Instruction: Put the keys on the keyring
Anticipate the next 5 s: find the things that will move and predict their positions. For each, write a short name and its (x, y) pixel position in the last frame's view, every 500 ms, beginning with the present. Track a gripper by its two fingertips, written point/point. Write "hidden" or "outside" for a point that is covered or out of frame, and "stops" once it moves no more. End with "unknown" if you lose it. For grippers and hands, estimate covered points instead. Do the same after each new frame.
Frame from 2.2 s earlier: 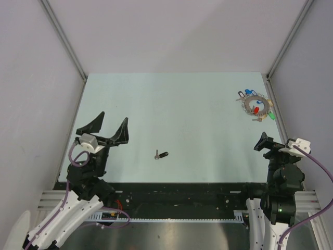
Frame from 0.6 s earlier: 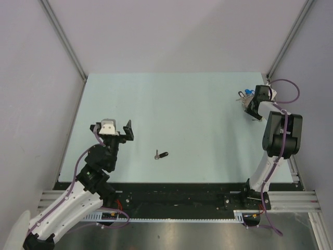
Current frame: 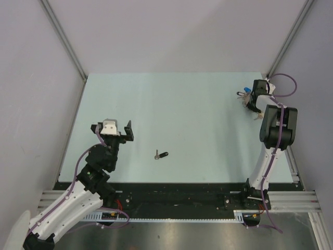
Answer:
large metal keyring with coloured key tags: (255, 104) (231, 118) (201, 136) (203, 139) stops
robot's left gripper: (109, 119)/(130, 120) (106, 119)/(127, 120) (109, 121)/(129, 122) (111, 126)/(131, 128) stops
robot's right gripper: (253, 110)/(253, 110) (222, 119)/(222, 119) (209, 147)/(210, 147) (204, 146)/(211, 147) (198, 148)/(204, 151) (196, 148)/(203, 149) (197, 150)/(201, 146) (199, 151)/(200, 148) (198, 148)/(198, 148) (195, 144)/(198, 141) (193, 146)/(196, 142)

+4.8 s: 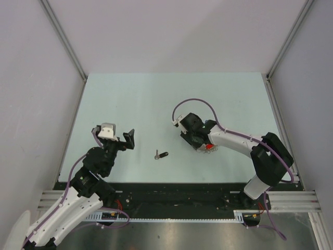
robot's right gripper: (195, 145)/(198, 141) (195, 146)/(197, 142) (195, 143)/(197, 140) (194, 144)/(196, 141) (195, 145)/(196, 141) (196, 145)/(199, 142) (197, 145)/(199, 142) (199, 147)/(201, 144) (194, 147)/(197, 144) (191, 146)/(194, 143) (189, 149)/(192, 147)

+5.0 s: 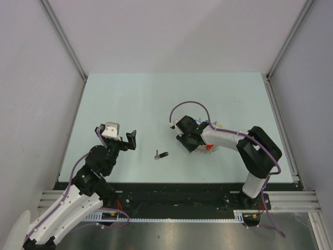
large metal keyring with coloured key tags: (203, 138) (203, 138) (203, 138) (203, 137) (202, 137) (202, 135) (199, 139) (197, 141) (195, 144) (192, 142) (185, 129)
robot's left gripper: (115, 126)/(135, 130) (115, 126)/(135, 130) (116, 126)/(135, 130) (116, 126)/(135, 130) (125, 126)/(143, 133) (155, 127)/(166, 142) (173, 126)/(177, 144) (184, 133)/(185, 146) (188, 134)/(189, 145) (190, 139)/(190, 141) (181, 126)/(181, 126)
robot's right gripper: (189, 149)/(192, 147) (189, 148)/(192, 146) (189, 147)/(191, 146) (189, 145)/(189, 145) (194, 139)/(194, 139) (196, 136)/(196, 136) (194, 138)/(194, 138) (193, 139)/(193, 139) (192, 138)/(192, 138) (193, 137)/(193, 137) (193, 136)/(195, 134)

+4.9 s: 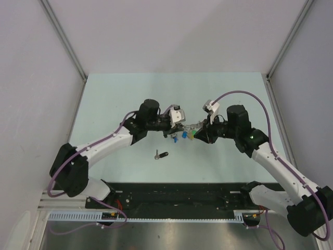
large metal keyring with coloured key tags: (186, 130) (175, 121) (169, 115) stops
robot's left gripper: (184, 129)/(184, 129) (169, 119)/(169, 119) (166, 119)/(166, 119) stops
robot's right gripper: (194, 136)/(195, 134) (181, 131)/(186, 128) (176, 119)/(184, 117) (174, 116)/(182, 114) (176, 116)/(178, 116) (176, 115)/(180, 114) (174, 113)/(177, 112) (173, 113)/(177, 112) (174, 114)/(176, 114) (173, 114)/(175, 114) (171, 115)/(173, 115)

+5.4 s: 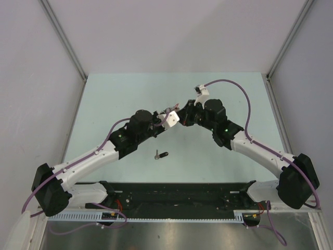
large metal keyring with coloured key tags: (169, 115) (171, 116) (171, 116) (171, 116) (171, 116) (174, 118) (176, 120) (175, 123) (172, 122) (170, 119) (169, 119)
robot's left gripper: (165, 120)/(165, 120) (168, 123)/(168, 123) (168, 123)/(168, 123) (168, 123)/(168, 123) (168, 123)/(168, 123) (170, 122)/(170, 122) (173, 125)/(173, 125) (172, 127)/(172, 127) (168, 123)/(168, 123) stops
robot's right gripper: (173, 115)/(173, 115) (174, 113)/(174, 113) (177, 116)/(180, 115) (175, 119)/(177, 118) (175, 119)/(175, 119) (178, 117)/(178, 117) (179, 122)/(179, 122) (182, 131)/(185, 125) (179, 130)/(185, 124) (176, 124)/(184, 121) (172, 119)/(179, 117)

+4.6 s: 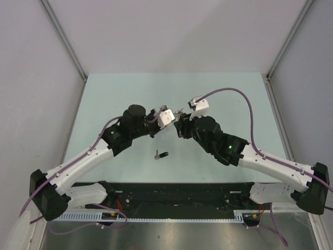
large metal keyring with coloured key tags: (170, 119) (169, 119) (169, 119) (169, 119) (169, 118) (168, 117) (170, 117) (175, 119) (180, 124) (175, 129) (168, 127)
robot's left gripper: (166, 122)/(166, 122) (165, 122)/(165, 122) (165, 122)/(166, 122) (165, 122)/(166, 122) (165, 122)/(166, 122) (165, 122)/(165, 122) (168, 118)/(169, 119) (173, 118)/(174, 119) (177, 121)/(178, 123) (173, 124)/(175, 126) (166, 118)/(167, 119)
robot's right gripper: (175, 123)/(183, 120) (172, 119)/(179, 118) (172, 121)/(177, 119) (174, 119)/(177, 118) (178, 117)/(179, 116) (177, 115)/(177, 115) (179, 108)/(179, 108) (181, 103)/(181, 103) (175, 100)/(175, 100) (174, 105)/(174, 105) (179, 117)/(180, 116)

